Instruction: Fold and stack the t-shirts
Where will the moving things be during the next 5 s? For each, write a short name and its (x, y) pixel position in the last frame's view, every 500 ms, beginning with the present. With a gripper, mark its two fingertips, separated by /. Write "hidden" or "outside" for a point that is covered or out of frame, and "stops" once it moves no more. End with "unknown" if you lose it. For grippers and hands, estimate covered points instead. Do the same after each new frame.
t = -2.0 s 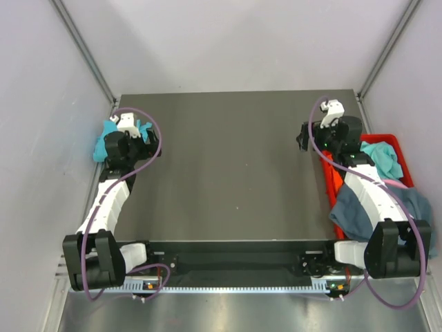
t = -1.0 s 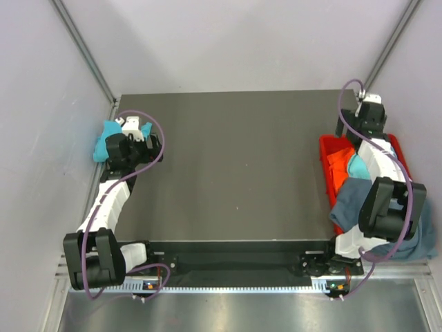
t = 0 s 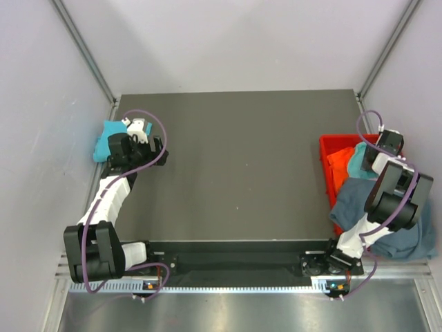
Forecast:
turquoise t-shirt: (374, 163) (369, 160) (355, 142) (277, 95) (245, 177) (247, 177) (247, 176) (247, 176) (247, 176) (234, 168) (219, 160)
robot's left gripper: (149, 152)/(168, 153) (155, 154)/(169, 155) (160, 159)/(173, 158) (156, 153)/(172, 154) (157, 152)/(174, 153) (168, 156)/(185, 159) (188, 161)/(203, 166) (205, 163)/(216, 169) (211, 170)/(212, 170) (206, 153)/(206, 153) (192, 114)/(192, 114)
robot's right gripper: (371, 170)/(386, 173) (376, 143)/(376, 143) (353, 100)/(353, 100) (288, 71)/(288, 71) (269, 147)/(269, 147) (274, 138)/(292, 127) (258, 188)/(267, 172) (250, 205)/(255, 190) (251, 203)/(256, 188) (254, 186)/(262, 170) (249, 163)/(260, 147)

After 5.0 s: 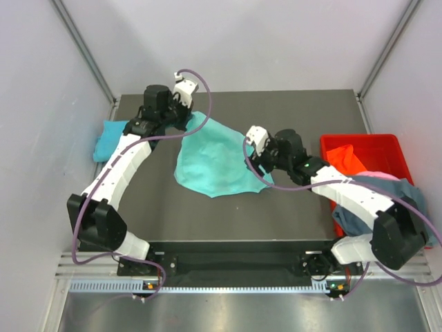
turquoise t-shirt: (218, 159) (215, 162) (214, 161) (213, 158) (213, 146) (217, 150) (216, 153) (214, 150) (223, 171) (234, 158) (234, 158)
robot's left gripper: (192, 117)/(192, 117) (188, 143)/(188, 143) (187, 141)/(187, 141) (181, 133)/(181, 133) (166, 104)/(166, 104) (171, 115)/(171, 115) (165, 120)/(165, 120) (163, 116)/(163, 116) (182, 143)/(182, 143) (180, 127)/(194, 132) (173, 156)/(186, 159)
robot's right gripper: (248, 167)/(258, 151) (247, 190)/(255, 174) (251, 182)/(253, 178) (256, 152)/(256, 152) (261, 125)/(261, 125) (267, 129)/(267, 129) (269, 125)/(269, 125) (277, 123)/(277, 123) (285, 144)/(285, 144) (291, 134)/(308, 125) (242, 172)/(248, 160)

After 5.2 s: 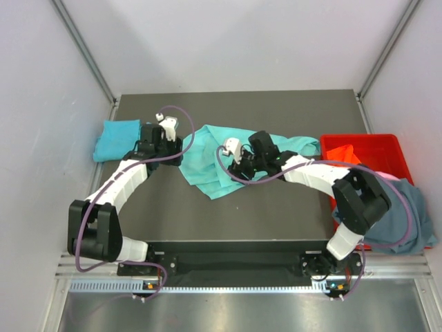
robot's left gripper: (169, 155)/(182, 158) (164, 154)/(177, 155) (161, 152)/(174, 153) (161, 152)/(174, 153) (161, 153)/(175, 153) (161, 154)/(174, 155) (160, 154)/(174, 155) (163, 154)/(177, 155) (161, 148)/(174, 146) (166, 153)/(175, 151) (172, 152)/(177, 151)
robot's right gripper: (232, 178)/(236, 166) (222, 193)/(225, 182) (219, 188)/(222, 178) (216, 185)/(219, 176) (218, 176)/(222, 168) (216, 184)/(219, 177) (220, 178)/(220, 178) (228, 145)/(228, 145) (249, 123)/(249, 123) (262, 112)/(262, 112) (265, 110)/(265, 110)

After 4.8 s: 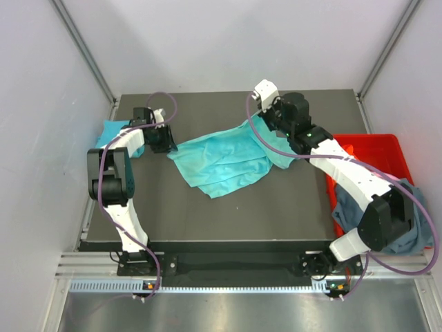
turquoise t-shirt: (234, 156) (235, 155) (235, 154) (235, 153) (233, 123) (237, 120) (238, 124) (234, 127) (230, 126) (228, 120) (247, 78)
robot's left gripper: (171, 151)/(177, 149) (167, 156)/(178, 154) (170, 158)/(174, 157) (169, 149)/(169, 149) (151, 95)/(151, 95) (136, 84)/(136, 84) (116, 74)/(116, 74) (105, 73)/(105, 73) (103, 71)/(103, 71) (131, 63)/(131, 63) (111, 58)/(111, 58)
robot's right gripper: (264, 110)/(264, 110) (266, 110)/(266, 110) (268, 108)/(268, 108) (271, 105)/(271, 105) (300, 60)/(300, 60) (331, 66)/(331, 66) (354, 60)/(354, 60) (364, 56)/(364, 56) (372, 46)/(372, 46) (327, 34)/(327, 34) (371, 30)/(371, 30)

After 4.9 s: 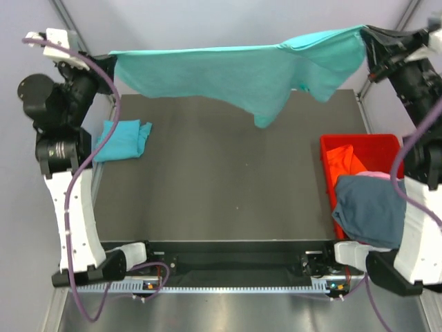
turquoise t-shirt: (247, 72) (245, 117) (227, 165) (227, 164) (232, 153) (230, 149) (230, 154) (231, 156) (231, 162) stops
robot's left gripper: (113, 55)/(113, 55) (107, 65)/(107, 65) (150, 110)/(150, 110) (167, 114)/(167, 114) (170, 110)/(170, 110) (166, 102)/(166, 102) (166, 115)/(166, 115) (164, 116)/(164, 116) (164, 126)/(164, 126) (165, 138)/(165, 138) (165, 138)/(165, 138)
robot's right gripper: (366, 25)/(366, 25) (383, 39)/(383, 39) (310, 74)/(310, 74) (293, 97)/(293, 97) (291, 83)/(291, 83) (285, 78)/(285, 78) (287, 101)/(287, 101) (291, 103)/(291, 103) (291, 121)/(291, 121) (288, 139)/(288, 139) (288, 141)/(288, 141)

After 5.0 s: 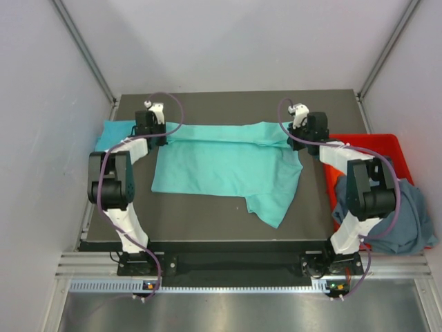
robot's left gripper: (165, 139)/(165, 139) (163, 135)/(163, 135) (152, 135)/(167, 136) (154, 135)/(169, 135) (162, 144)/(170, 143) (165, 148)/(169, 148) (165, 150)/(165, 150) (161, 148)/(161, 148) (157, 151)/(165, 150) (153, 134)/(165, 133) (154, 136)/(165, 135)
robot's right gripper: (288, 141)/(288, 141) (288, 141)/(288, 141) (287, 141)/(287, 141) (284, 143)/(284, 143) (283, 144)/(283, 144) (283, 144)/(283, 144) (283, 145)/(283, 145) (282, 145)/(282, 145) (278, 150)/(284, 147) (276, 135)/(283, 132) (286, 131)/(292, 130)

